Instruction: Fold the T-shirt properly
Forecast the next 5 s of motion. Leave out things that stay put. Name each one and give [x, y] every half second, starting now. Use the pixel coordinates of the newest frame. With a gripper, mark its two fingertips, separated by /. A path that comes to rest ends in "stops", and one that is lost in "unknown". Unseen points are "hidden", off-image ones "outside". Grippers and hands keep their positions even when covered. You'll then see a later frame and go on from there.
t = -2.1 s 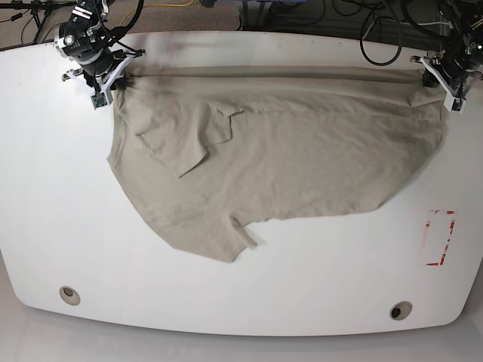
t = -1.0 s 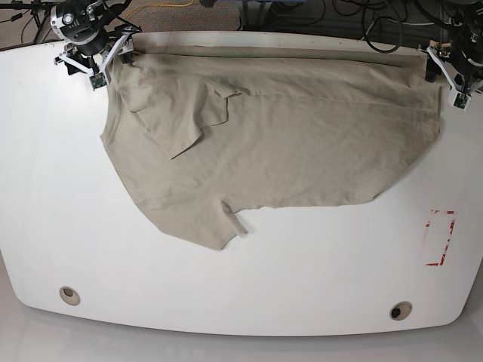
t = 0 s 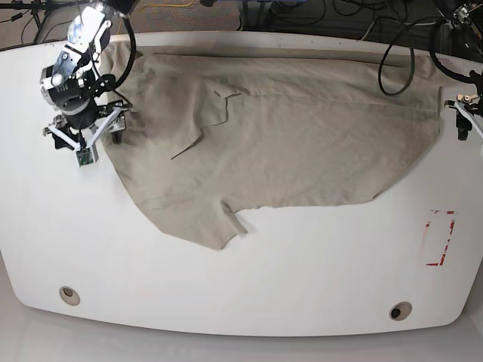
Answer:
robot's left gripper: outside/[461, 143] [477, 167]/[455, 162] [474, 169]/[454, 167] [463, 150]/[445, 151] [433, 168]/[416, 169] [415, 177]/[397, 177] [398, 178]/[397, 178] [400, 192]/[399, 192] [408, 186]/[400, 184] [435, 176]/[415, 175] [423, 177]/[404, 178]
robot's right gripper: [115, 147]/[85, 153] [126, 195]/[100, 196] [153, 197]/[128, 200] [159, 197]/[150, 199] [155, 197]/[150, 198] stops

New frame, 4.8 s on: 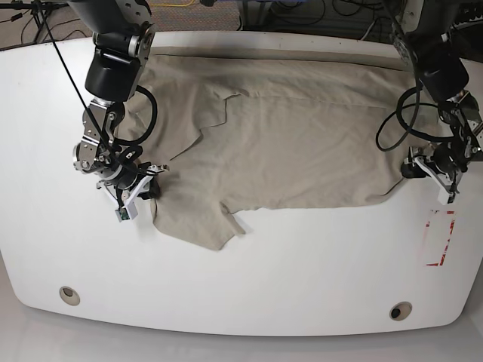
robot's left gripper: [425, 176]/[406, 177] [410, 177]/[410, 177] [406, 195]/[405, 195] [383, 181]/[380, 178] [392, 179]/[375, 167] [423, 186]/[403, 180] [415, 179]/[395, 172] [422, 171]/[401, 162] [409, 172]/[389, 160] [403, 166]/[383, 155] [403, 169]/[383, 158]

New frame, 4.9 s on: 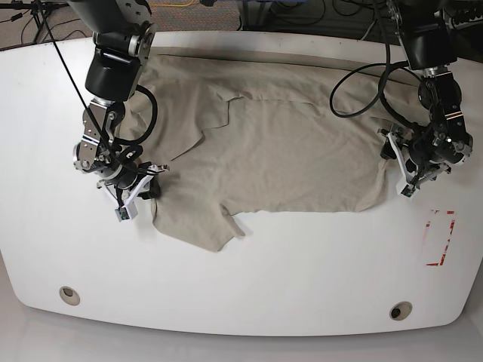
beige T-shirt: [260, 137] [260, 137] [261, 138] [262, 138] [262, 138] [262, 138] [263, 139] [264, 139] [266, 140] [268, 142] [271, 147]
robot's left gripper: [403, 169]/[383, 158] [409, 173]/[389, 163] [410, 179]/[390, 168] [417, 185]/[397, 174] [423, 190]/[404, 182] [419, 182]/[400, 175] [415, 185]/[399, 180] [407, 187]/[406, 187] [422, 199]/[421, 199] [429, 209]/[428, 208] [433, 217]/[431, 217]

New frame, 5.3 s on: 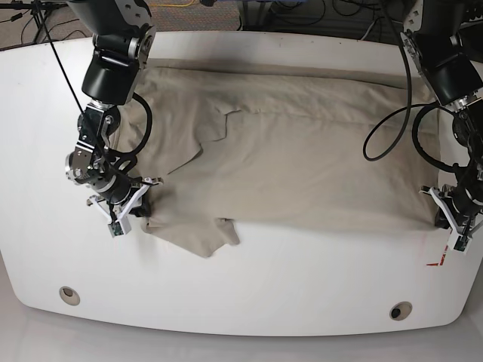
beige T-shirt: [273, 152] [269, 150] [264, 144] [259, 133] [257, 130] [257, 130] [257, 130] [256, 132] [255, 140] [254, 149] [254, 149]
robot's left gripper: [439, 229]/[438, 228] [439, 222]/[438, 221] [433, 196]/[432, 195] [435, 180]/[433, 179] [431, 162]/[429, 161] [434, 169]/[415, 157] [438, 199]/[417, 188] [412, 160]/[400, 153] [416, 147]/[404, 142] [413, 150]/[401, 144] [427, 172]/[408, 163]
robot's right gripper: [145, 217]/[142, 217] [128, 213]/[125, 213] [123, 187]/[120, 188] [126, 152]/[124, 153] [140, 135]/[137, 137] [156, 130]/[120, 149] [161, 159]/[132, 172] [154, 128]/[147, 131] [150, 142]/[143, 145] [145, 154]/[136, 158] [168, 189]/[132, 205]

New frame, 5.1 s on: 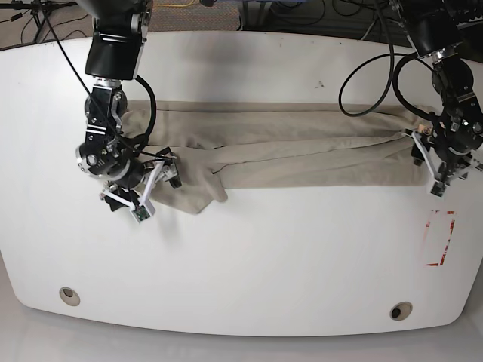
robot's left gripper: [440, 177]/[420, 169] [448, 186]/[428, 178] [454, 181]/[434, 174] [453, 181]/[433, 173] [448, 176]/[429, 169] [442, 172]/[422, 163] [441, 165]/[422, 156] [440, 161]/[421, 152] [440, 161]/[421, 152] [445, 162]/[425, 154] [450, 160]/[431, 157]
robot's right gripper: [177, 191]/[145, 206] [195, 199]/[167, 211] [187, 206]/[181, 209] [186, 207]/[184, 207] [185, 176]/[184, 177] [188, 136]/[186, 138] [197, 123]/[175, 137] [202, 133]/[181, 146] [207, 153]/[192, 162] [185, 179]/[169, 189] [154, 162]/[137, 170]

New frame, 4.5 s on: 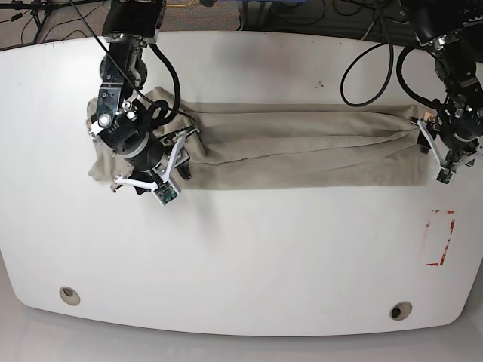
beige T-shirt: [254, 144] [254, 144] [254, 144] [254, 144] [254, 144] [255, 143] [256, 142] [244, 144] [228, 147] [219, 148] [216, 146]
robot's left gripper: [445, 162]/[425, 154] [450, 160]/[431, 157] [450, 153]/[433, 153] [449, 147]/[428, 149] [425, 149]/[406, 152] [409, 152]/[399, 153] [408, 152]/[406, 151] [370, 167]/[367, 166] [311, 178]/[309, 176] [291, 178]/[289, 176] [277, 176]/[269, 169]
robot's right gripper: [185, 179]/[169, 189] [154, 162]/[137, 170] [162, 145]/[149, 150] [163, 144]/[152, 148] [164, 144]/[153, 148] [165, 144]/[154, 149] [165, 144]/[154, 149] [165, 144]/[154, 149] [165, 148]/[154, 153] stops

